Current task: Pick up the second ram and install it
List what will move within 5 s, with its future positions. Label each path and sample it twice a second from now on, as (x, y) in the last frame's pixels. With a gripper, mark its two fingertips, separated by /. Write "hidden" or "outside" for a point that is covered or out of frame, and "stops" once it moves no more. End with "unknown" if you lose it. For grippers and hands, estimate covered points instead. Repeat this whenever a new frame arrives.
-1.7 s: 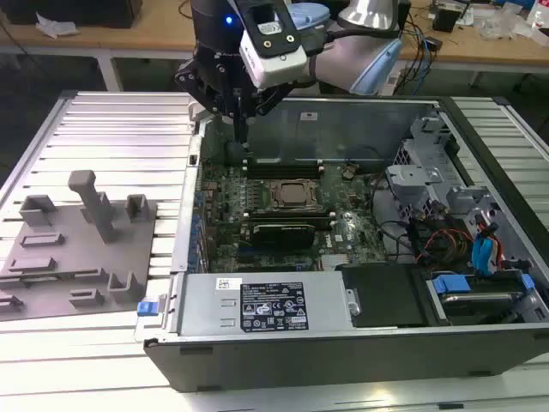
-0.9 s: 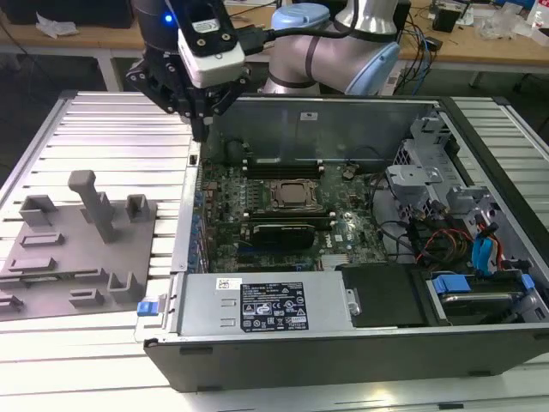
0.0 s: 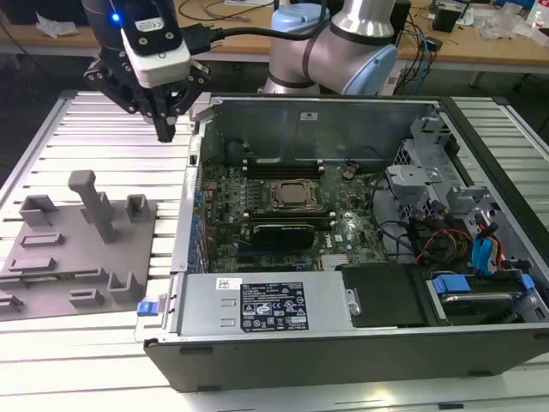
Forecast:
black robot gripper: (161, 142)/(169, 141) (144, 142)/(152, 141) (128, 142)/(136, 141) (115, 142)/(123, 141) (105, 142)/(113, 141) (96, 142)/(104, 142) (91, 142)/(99, 142) (86, 142)/(94, 142) (83, 142)/(91, 142) (65, 143)/(73, 142) (45, 145)/(54, 144)

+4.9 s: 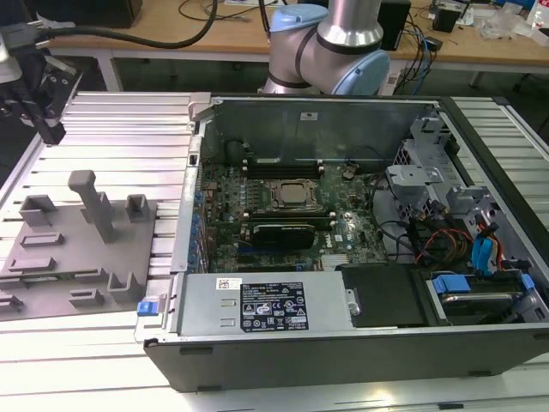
black robot gripper: (48, 144)/(57, 143) (35, 149)/(42, 148) (21, 153)/(27, 152) (8, 158)/(12, 157) (0, 162)/(3, 161) (0, 166)/(3, 165) (0, 170)/(4, 168) (0, 174)/(5, 172) (0, 178)/(5, 175) stops

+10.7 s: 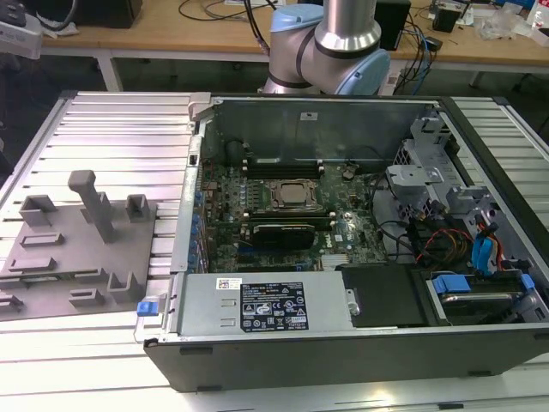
black robot gripper: (0, 189)/(9, 170) (0, 189)/(9, 169) (0, 189)/(10, 169) (1, 187)/(13, 167) (3, 187)/(15, 167) (5, 192)/(16, 172) (7, 200)/(18, 179) (8, 208)/(19, 187) (9, 214)/(20, 194) (12, 222)/(23, 202) (16, 227)/(27, 208)

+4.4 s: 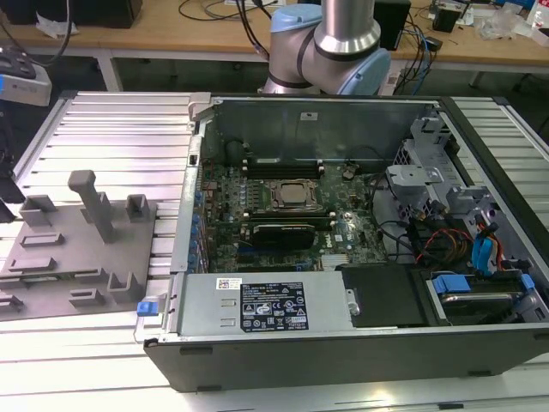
black robot gripper: (11, 221)/(22, 201) (15, 226)/(26, 207) (19, 234)/(29, 214) (23, 242)/(33, 222) (27, 250)/(37, 230) (31, 257)/(40, 236) (37, 263)/(45, 243) (42, 268)/(49, 249) (46, 273)/(53, 255) (49, 278)/(56, 260) (51, 283)/(58, 265)

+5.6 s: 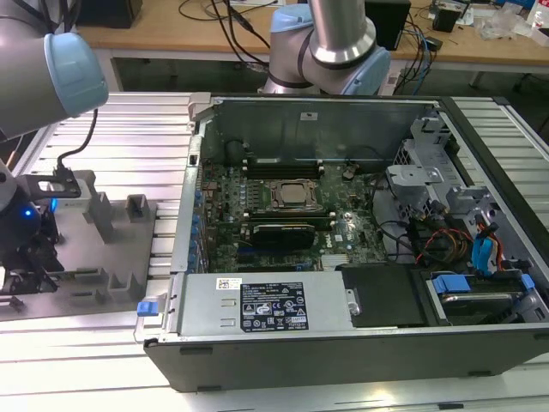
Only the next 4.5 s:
green RAM stick: (50, 276) (50, 276) (50, 277) (50, 278) (50, 276) (51, 274) (50, 272) (45, 264) (42, 255) (40, 248)
black robot gripper: (54, 288)/(61, 270) (54, 288)/(60, 271) (56, 282)/(57, 277) (56, 282)/(57, 277) (57, 279)/(59, 275) (57, 278)/(59, 274) (56, 276)/(58, 271) (50, 267)/(52, 263) (44, 258)/(45, 254) (39, 251)/(40, 247)

